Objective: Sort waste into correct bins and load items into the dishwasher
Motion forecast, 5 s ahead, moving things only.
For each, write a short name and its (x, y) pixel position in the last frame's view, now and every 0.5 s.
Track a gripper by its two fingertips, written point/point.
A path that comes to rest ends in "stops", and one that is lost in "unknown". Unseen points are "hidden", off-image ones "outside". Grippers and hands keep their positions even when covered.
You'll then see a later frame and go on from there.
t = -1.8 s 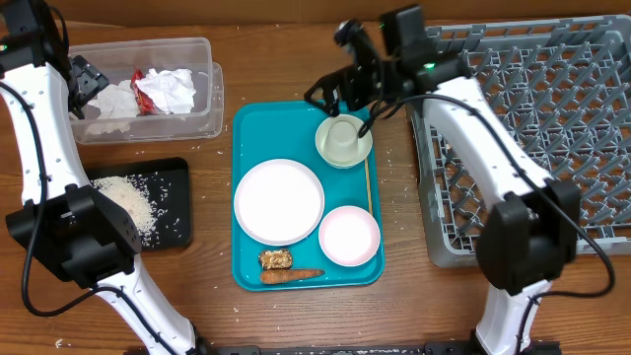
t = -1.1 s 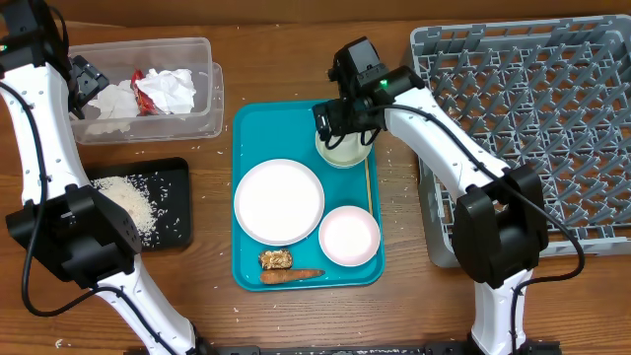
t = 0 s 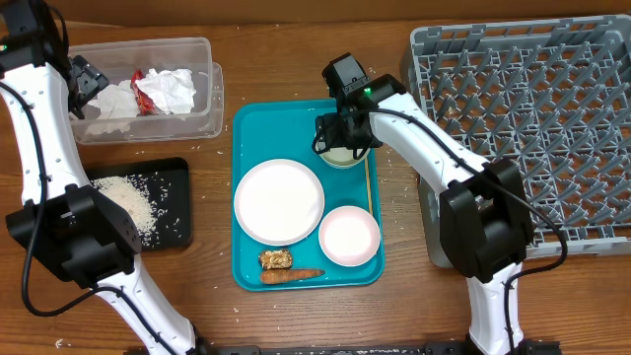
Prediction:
small white cup: (343, 137) (343, 137) (343, 137) (342, 137) (343, 134) (392, 127) (508, 124) (625, 121) (607, 139) stops
robot's right gripper: (324, 144)/(358, 140) (327, 141)/(359, 138) (325, 129)/(363, 125) (322, 141)/(356, 138) (327, 144)/(356, 141) (386, 76)/(418, 77) (596, 58)/(628, 78) outside (609, 95)/outside (594, 91)/(604, 97) (607, 139)/(607, 139)

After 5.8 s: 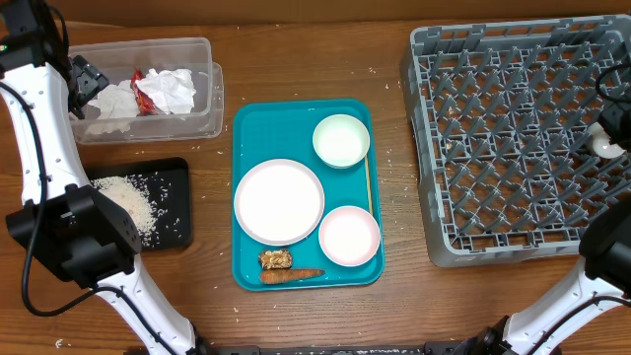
robot's right gripper: (615, 136)/(615, 136) (628, 120)/(628, 120) (619, 135)/(619, 135) (616, 134)/(617, 135) (621, 127)/(622, 128) outside (626, 129)/(628, 131) (622, 130)/(629, 136) (611, 129)/(617, 134) outside (627, 106)/outside

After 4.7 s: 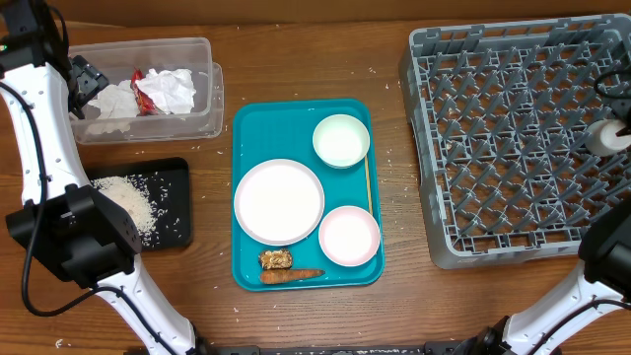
pale green-white bowl: (341, 141) (341, 141) (341, 141) (341, 141) (341, 141) (341, 141) (341, 141) (350, 139) (470, 60) (591, 31) (563, 39)
robot's right gripper: outside (591, 50)/(627, 71) (376, 44)/(418, 42) (281, 138)/(320, 122) (300, 138)/(334, 131) (308, 146)/(331, 143) (315, 151)/(326, 149) (328, 133)/(328, 133) (454, 41)/(454, 41) (595, 15)/(595, 15) (535, 29)/(535, 29)

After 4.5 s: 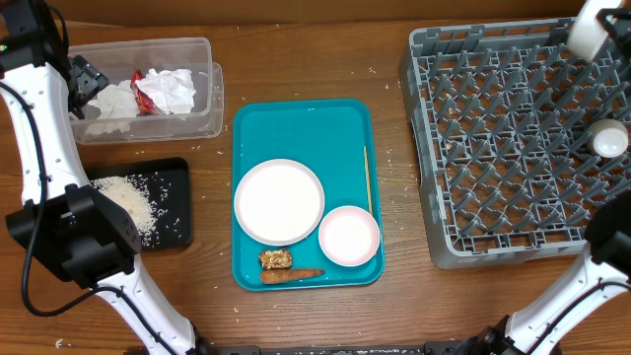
pale green-white bowl: (591, 31) (563, 39) (536, 47) (545, 52) (556, 83) stops
robot's right gripper: (595, 15)/(595, 15) (535, 29)/(535, 29) (544, 35)/(544, 35) (564, 40)/(564, 42) (606, 73)/(610, 80) (605, 44)/(607, 45) (547, 74)/(547, 74) (566, 75)/(566, 75) (591, 86)/(591, 86) (523, 58)/(547, 70) (365, 108)/(412, 110)

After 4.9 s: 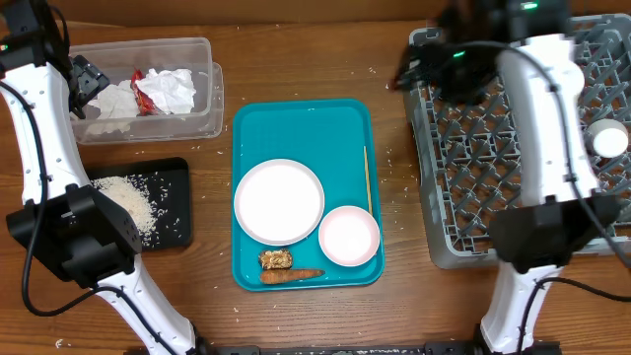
pink bowl: (349, 236) (349, 236) (349, 236) (349, 236) (350, 237) (398, 204) (459, 162) (520, 119) (527, 113) (534, 108) (535, 114)
robot's right gripper: (387, 93)/(433, 100) (310, 168)/(357, 155) (303, 229)/(346, 222) (312, 245)/(337, 243) (320, 245)/(326, 244) (327, 242)/(327, 242) (341, 189)/(341, 189) (507, 103)/(507, 103) (541, 101)/(541, 101) (535, 98)/(535, 98) (528, 112)/(528, 112)

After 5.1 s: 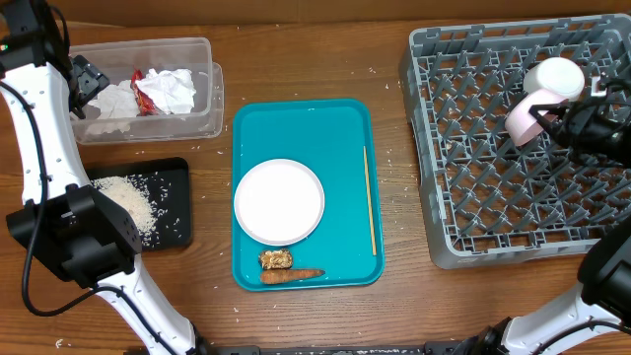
pink bowl: (534, 116) (540, 122) (558, 131) (556, 145) (556, 145) (556, 145) (546, 156) stops
robot's right gripper: (530, 111)/(530, 111) (541, 118)/(544, 122) (566, 144)/(576, 158) (578, 162)/(591, 178) (593, 110)/(593, 110) (566, 131)/(566, 131) (570, 148)/(570, 148) (453, 107)/(482, 119) (320, 139)/(356, 132) (298, 192)/(324, 184) (301, 194)/(324, 187)

